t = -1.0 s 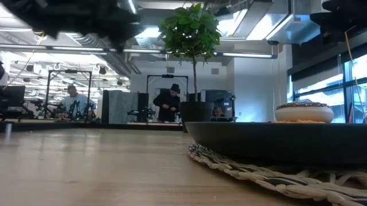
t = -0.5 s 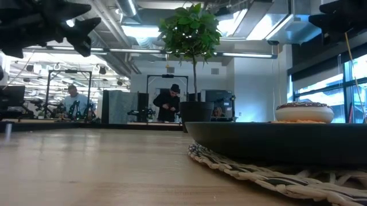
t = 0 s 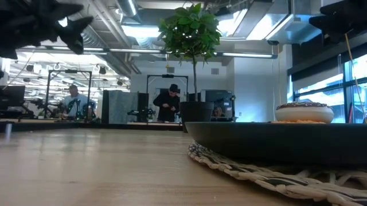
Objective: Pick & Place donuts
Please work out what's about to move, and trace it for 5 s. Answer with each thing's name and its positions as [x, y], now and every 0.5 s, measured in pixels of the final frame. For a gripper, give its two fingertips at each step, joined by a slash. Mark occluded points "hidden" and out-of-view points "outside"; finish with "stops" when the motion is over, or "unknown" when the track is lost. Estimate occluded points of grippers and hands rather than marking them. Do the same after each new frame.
robot's left gripper: [92, 15]/[83, 4] [103, 38]/[100, 31] [103, 42]/[102, 36] [104, 44]/[102, 37] [103, 57]/[104, 51] [103, 66]/[104, 62] stops
robot's right gripper: [320, 10]/[310, 20] [316, 13]/[307, 22] [307, 21]/[300, 29] [297, 37]/[292, 43] [285, 43]/[282, 48] [280, 58]/[279, 62] stops

